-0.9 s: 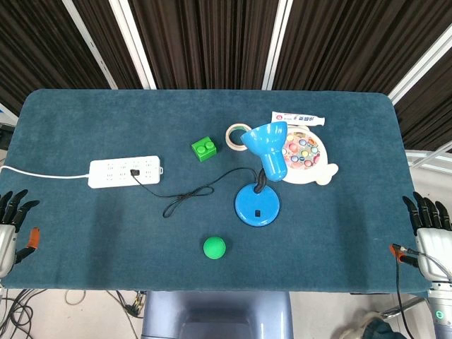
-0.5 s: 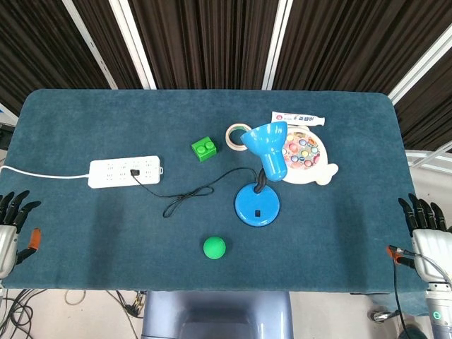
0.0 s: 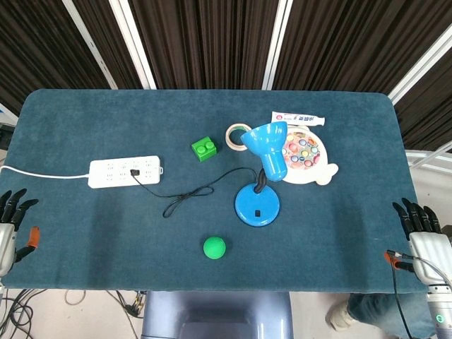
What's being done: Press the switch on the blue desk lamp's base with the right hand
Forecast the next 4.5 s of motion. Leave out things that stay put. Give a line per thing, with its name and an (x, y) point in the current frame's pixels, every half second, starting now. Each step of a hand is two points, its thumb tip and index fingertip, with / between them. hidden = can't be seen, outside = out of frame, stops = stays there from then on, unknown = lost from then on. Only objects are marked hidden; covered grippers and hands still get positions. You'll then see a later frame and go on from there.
right robot hand: (385, 253)/(393, 203) (369, 256)/(366, 208) (317, 244)/(304, 218) (280, 241)/(267, 217) (273, 234)/(258, 211) (271, 237)/(257, 213) (270, 240)/(257, 214) (270, 241)/(257, 215) (282, 234)/(270, 207) (291, 228)/(280, 201)

